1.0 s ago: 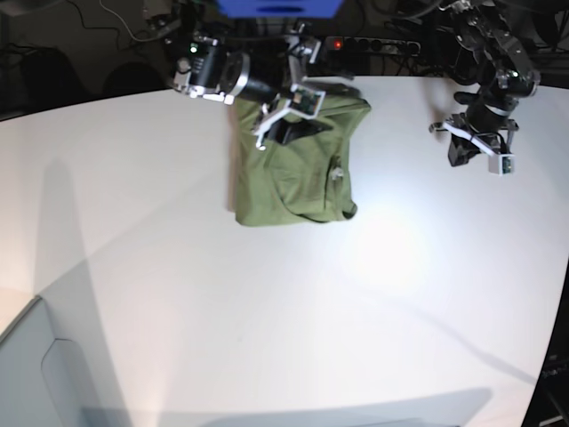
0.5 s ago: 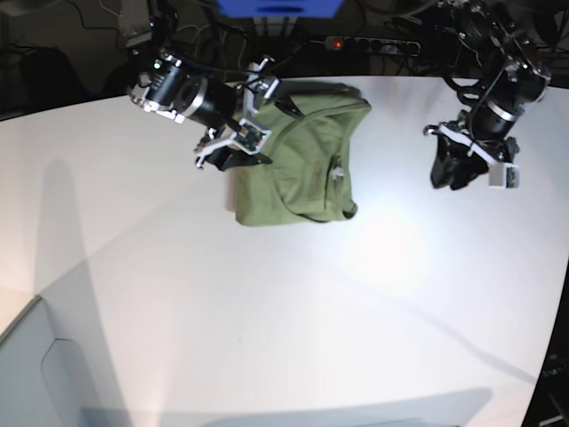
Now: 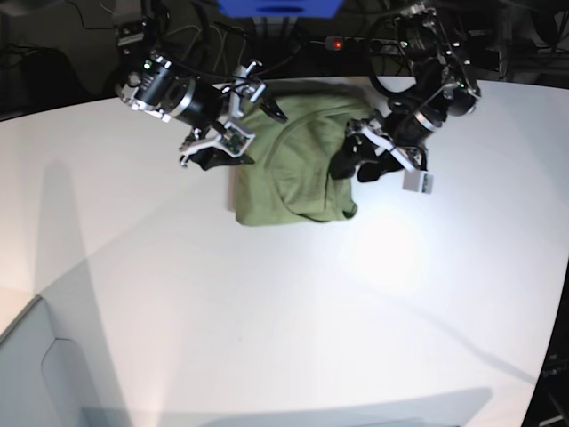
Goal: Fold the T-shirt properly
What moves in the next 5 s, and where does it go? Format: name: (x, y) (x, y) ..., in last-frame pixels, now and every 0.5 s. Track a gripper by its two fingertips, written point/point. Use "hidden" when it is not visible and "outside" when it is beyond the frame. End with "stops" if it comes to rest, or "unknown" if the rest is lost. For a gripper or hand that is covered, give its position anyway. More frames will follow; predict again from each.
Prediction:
olive green T-shirt: (296, 158) (296, 158) (296, 158) (296, 158) (297, 159) (261, 169) (235, 160) (230, 161) stops
robot's left gripper: (377, 179)/(354, 178) (357, 172)/(331, 171) (367, 178)/(336, 177) (365, 169)/(332, 168) (347, 163)/(344, 163) (301, 191)/(298, 189) (235, 203)/(234, 199) (228, 255)/(225, 232) (315, 280)/(304, 259) (493, 216)/(474, 208) (504, 191)/(485, 185)
robot's right gripper: (275, 132)/(246, 165) (274, 126)/(245, 157) (274, 128)/(245, 159) (273, 130)/(245, 162) (238, 156)/(205, 182) (197, 178)/(160, 198) (151, 173)/(113, 184) (154, 168)/(115, 180) (165, 173)/(164, 173) (189, 149)/(188, 149) (214, 165)/(213, 166)

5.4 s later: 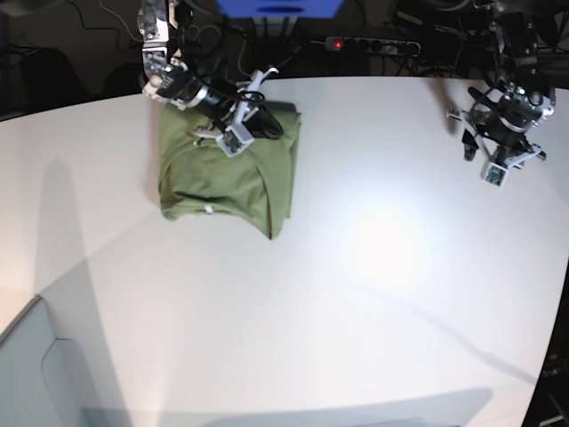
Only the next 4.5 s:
olive green T-shirt: (229, 163) (231, 160) (231, 157) (231, 156) (231, 156) (226, 153) (222, 154) stops
robot's left gripper: (500, 171)/(481, 164) (506, 167)/(486, 162) (506, 164)/(487, 159) (506, 163)/(487, 158) (533, 140)/(514, 139) (523, 134)/(504, 133) (517, 103)/(498, 103) (498, 69)/(479, 69) (416, 22)/(416, 22) (385, 27)/(385, 27)
robot's right gripper: (271, 141)/(270, 142) (267, 122)/(266, 122) (180, 203)/(179, 204) (180, 225)/(180, 225) (165, 201)/(164, 201) (178, 130)/(177, 130) (165, 143)/(165, 143) (132, 164)/(131, 165) (111, 61)/(110, 61) (192, 10)/(192, 10)

